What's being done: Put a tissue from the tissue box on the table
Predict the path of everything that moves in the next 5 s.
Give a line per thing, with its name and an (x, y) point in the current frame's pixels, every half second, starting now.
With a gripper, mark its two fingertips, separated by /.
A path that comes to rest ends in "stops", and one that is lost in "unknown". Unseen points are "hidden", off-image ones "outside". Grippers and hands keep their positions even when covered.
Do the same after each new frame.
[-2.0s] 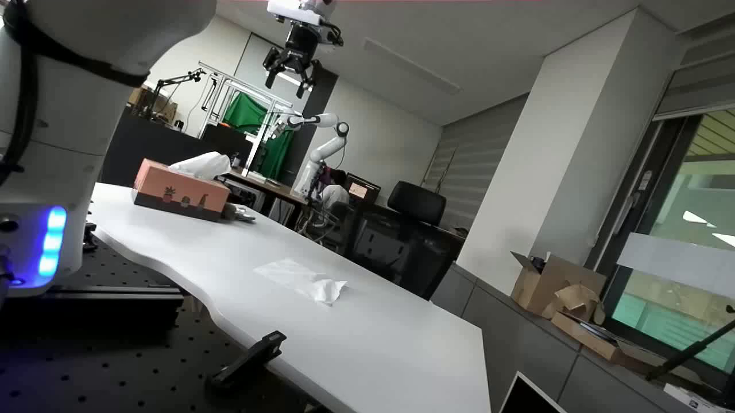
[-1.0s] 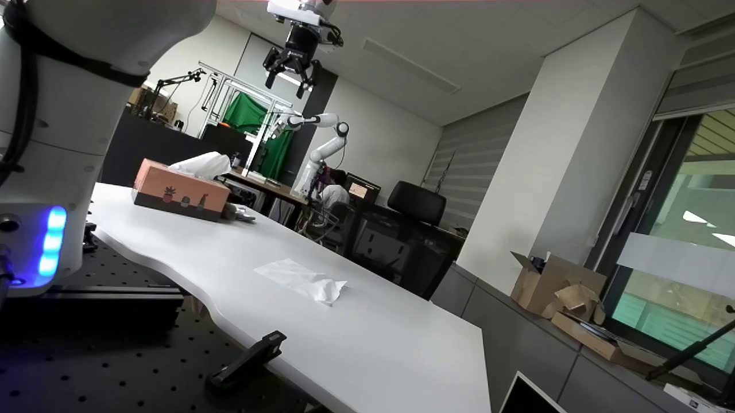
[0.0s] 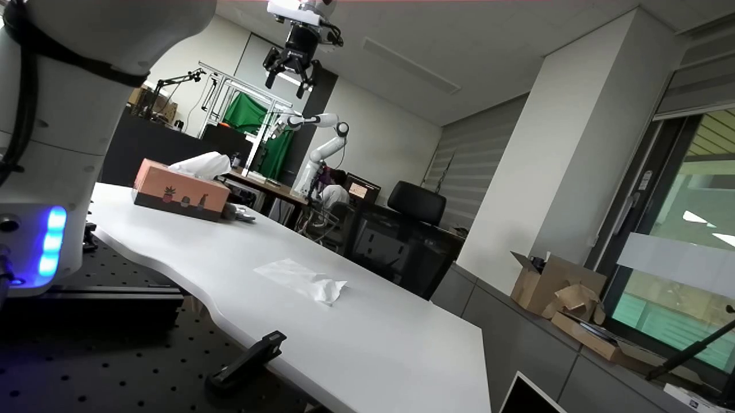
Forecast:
gripper: (298, 97)/(270, 88) (299, 103)/(271, 94) (290, 133)/(267, 125) (256, 143)/(238, 131) (254, 144)/(237, 132) (254, 145)/(237, 133) (247, 161)/(235, 147) (221, 164)/(213, 149) (211, 160)/(206, 152) (218, 154)/(217, 154) (235, 145)/(235, 145)

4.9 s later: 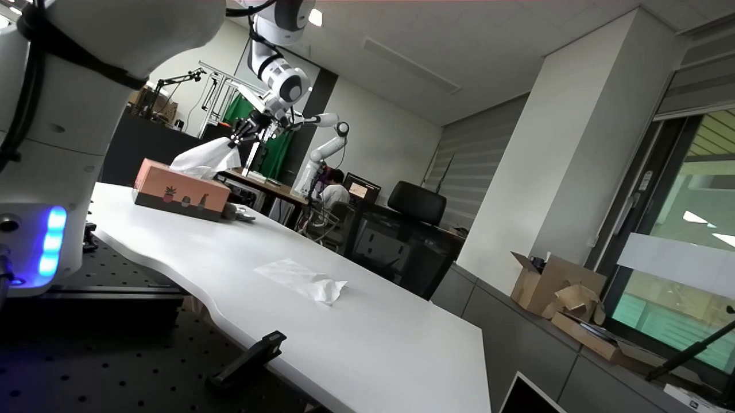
white tissue: (208, 158) (259, 163) (310, 168) (321, 182) (330, 196) (329, 201) (331, 200) (342, 212) (354, 225) (358, 238) (332, 255)
gripper: (231, 147)/(231, 146) (273, 133)/(272, 132) (327, 150)/(326, 150) (354, 169)/(354, 169) (352, 166)/(351, 167) (350, 172)/(349, 172) (350, 171)/(350, 171) (358, 172)/(358, 172) (384, 177)/(384, 177) (377, 207)/(376, 207) (359, 221)/(349, 222)

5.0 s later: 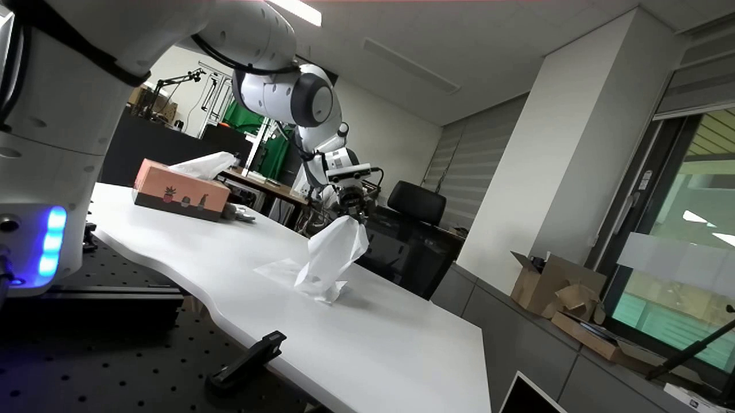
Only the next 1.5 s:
white tissue: (332, 255) (330, 270) (342, 290) (342, 290)
gripper: (359, 221)/(349, 222) (361, 225)/(337, 231) (357, 229)/(333, 236) (355, 229)/(331, 236)

